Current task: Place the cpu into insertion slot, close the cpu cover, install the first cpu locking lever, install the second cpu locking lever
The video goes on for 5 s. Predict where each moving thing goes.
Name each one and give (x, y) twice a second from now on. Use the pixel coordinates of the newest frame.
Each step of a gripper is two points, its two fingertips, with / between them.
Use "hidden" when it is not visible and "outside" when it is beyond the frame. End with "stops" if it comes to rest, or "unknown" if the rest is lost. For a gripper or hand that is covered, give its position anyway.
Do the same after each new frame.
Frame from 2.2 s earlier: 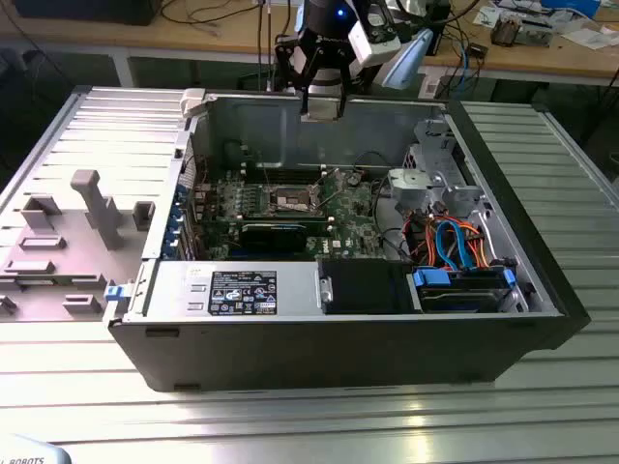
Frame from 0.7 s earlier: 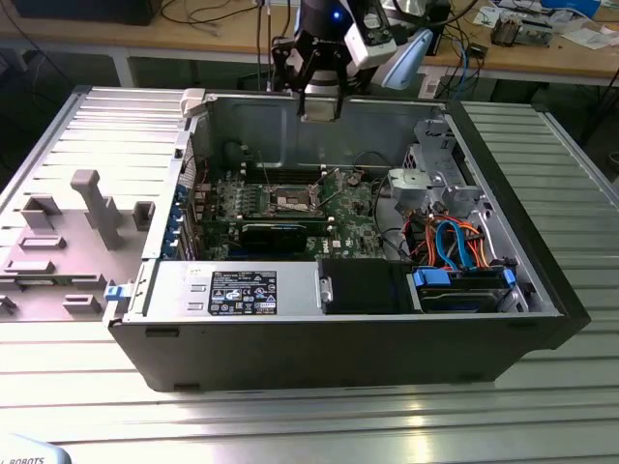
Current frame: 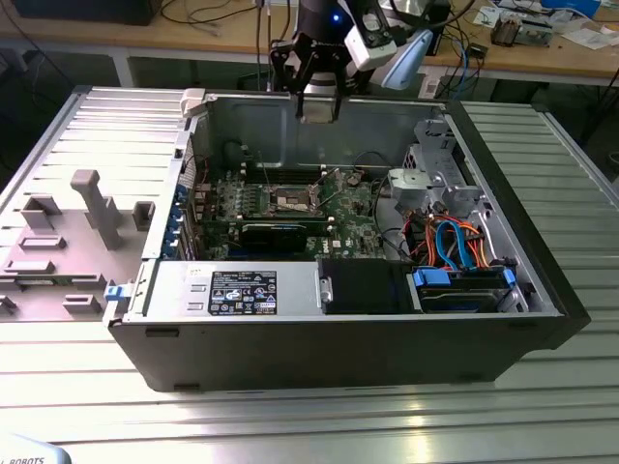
square silver CPU chip: (316, 114) (316, 115) (315, 116) (315, 117) (315, 118) (314, 120) (313, 122) (311, 125) (309, 128) (308, 130) (306, 133)
gripper: (331, 125)/(301, 125) (329, 127)/(300, 126) (329, 128)/(299, 128) (328, 129)/(299, 128) (328, 130)/(299, 130) (328, 131)/(299, 131) (327, 134)/(298, 133) (325, 136)/(296, 136) (324, 140)/(295, 139) (321, 142)/(292, 141) (319, 144)/(290, 144)

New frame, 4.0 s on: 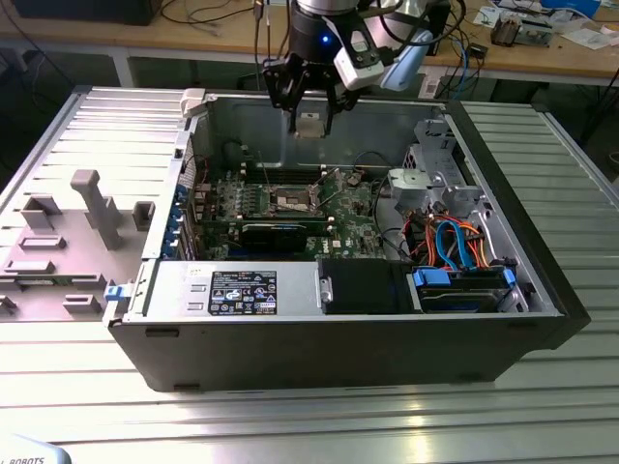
square silver CPU chip: (309, 128) (308, 130) (306, 133) (305, 136) (303, 138) (303, 139) (301, 141) (300, 142) stops
gripper: (324, 140)/(295, 139) (321, 142)/(292, 141) (319, 144)/(290, 144) (318, 146)/(290, 146) (317, 149)/(289, 148) (317, 150)/(288, 150) (315, 152)/(287, 151) stops

